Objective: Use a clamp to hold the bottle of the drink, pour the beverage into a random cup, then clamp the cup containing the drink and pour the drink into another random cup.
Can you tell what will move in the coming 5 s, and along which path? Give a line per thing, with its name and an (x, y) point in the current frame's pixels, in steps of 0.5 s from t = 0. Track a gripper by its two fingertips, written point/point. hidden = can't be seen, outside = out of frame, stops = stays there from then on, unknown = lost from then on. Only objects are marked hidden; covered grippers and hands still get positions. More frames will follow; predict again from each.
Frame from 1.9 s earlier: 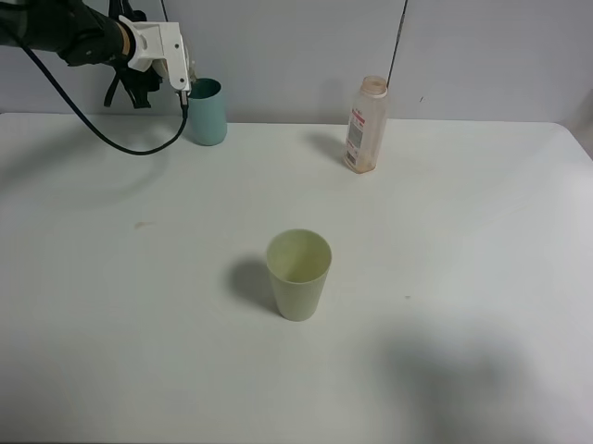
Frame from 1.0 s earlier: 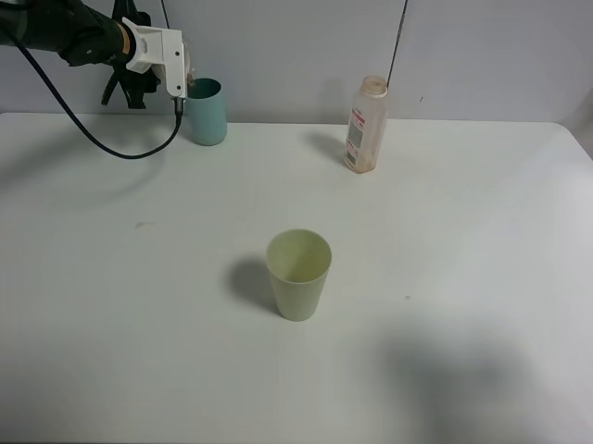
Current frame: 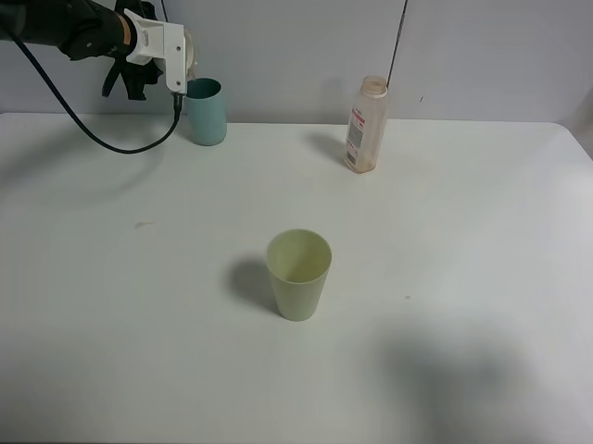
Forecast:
blue and white paper cup: (164, 50) (169, 50) (171, 50) (171, 49) (166, 41) (148, 20) (126, 28) (118, 51) (120, 82) (119, 98) (122, 119)
black robot gripper: (155, 79)/(152, 19) (157, 79)/(158, 18) (160, 78)/(160, 18) (163, 78)/(157, 18) (165, 71)/(149, 17) (161, 52)/(127, 16) (145, 58)/(106, 37) (141, 78)/(97, 64) (147, 106)/(100, 95) (146, 123)/(97, 113) (149, 143)/(100, 134)

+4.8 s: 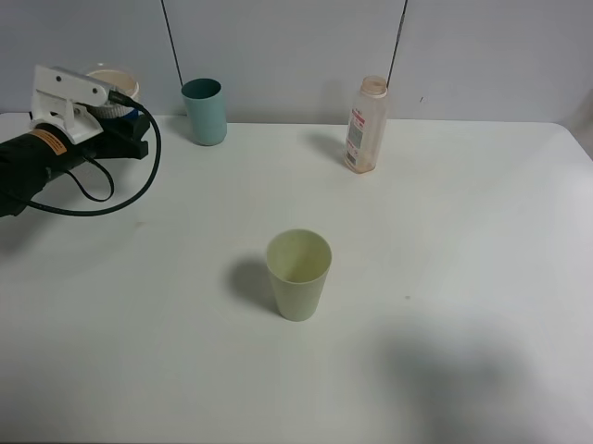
blue and white paper cup: (119, 107) (126, 132) (133, 156) (135, 159) (135, 156) (133, 157) stops
black robot gripper: (145, 132)/(96, 122) (153, 155)/(104, 146) (160, 179)/(112, 170) (163, 180)/(114, 173) (163, 176)/(113, 170) (165, 173)/(110, 169) (166, 170)/(108, 167) (165, 163)/(104, 161) (159, 144)/(98, 144) (147, 131)/(88, 131) (134, 104)/(73, 104)

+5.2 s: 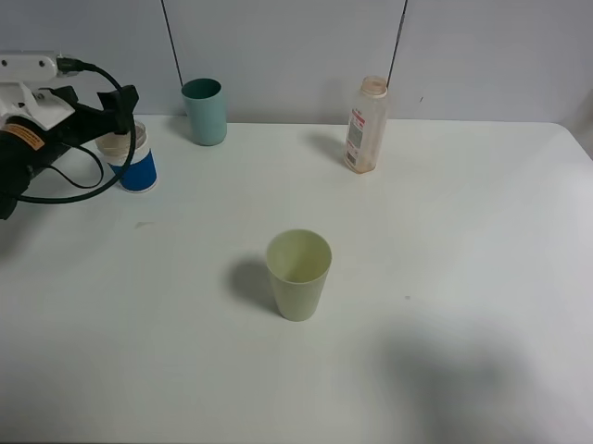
black robot gripper: (131, 92)/(69, 92) (103, 43)/(41, 43) (64, 18)/(15, 15) (42, 4)/(0, 0) outside outside outside outside outside outside outside

